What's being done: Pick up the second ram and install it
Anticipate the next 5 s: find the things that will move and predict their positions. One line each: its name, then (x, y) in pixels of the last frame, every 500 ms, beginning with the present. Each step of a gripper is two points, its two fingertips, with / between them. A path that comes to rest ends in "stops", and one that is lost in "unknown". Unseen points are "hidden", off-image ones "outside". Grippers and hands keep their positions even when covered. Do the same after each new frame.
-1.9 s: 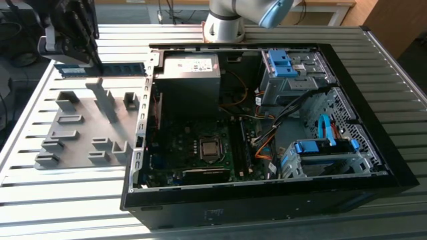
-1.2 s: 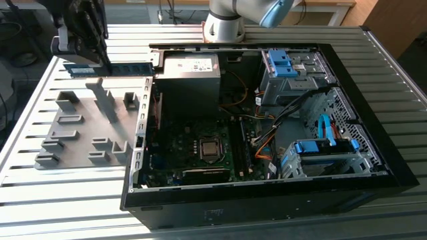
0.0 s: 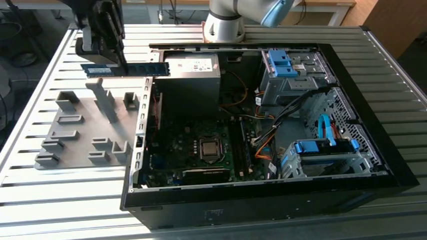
blue RAM stick: (126, 69) (133, 69) (140, 69) (146, 69) (154, 69) (161, 69) (167, 69) (174, 69) (181, 69) (188, 69) (195, 69)
gripper: (123, 74)/(122, 75) (129, 74)/(129, 75) (136, 74)/(135, 75) (142, 74)/(142, 75) (149, 74)/(149, 75) (156, 74)/(156, 75) (163, 74)/(163, 75) (169, 74)/(169, 75) (176, 73)/(176, 75) (183, 73)/(183, 75) (190, 73)/(190, 75)

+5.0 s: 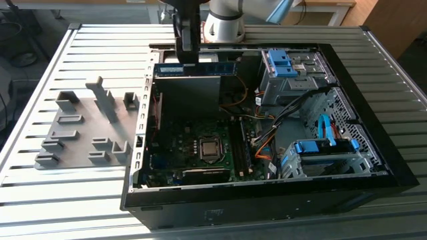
blue RAM stick: (195, 69) (204, 69) (211, 69) (218, 69) (224, 69) (229, 69) stops
gripper: (190, 73)/(190, 75) (198, 73)/(198, 75) (205, 73)/(205, 75) (211, 73)/(211, 75) (218, 73)/(219, 75) (224, 73)/(224, 74) stops

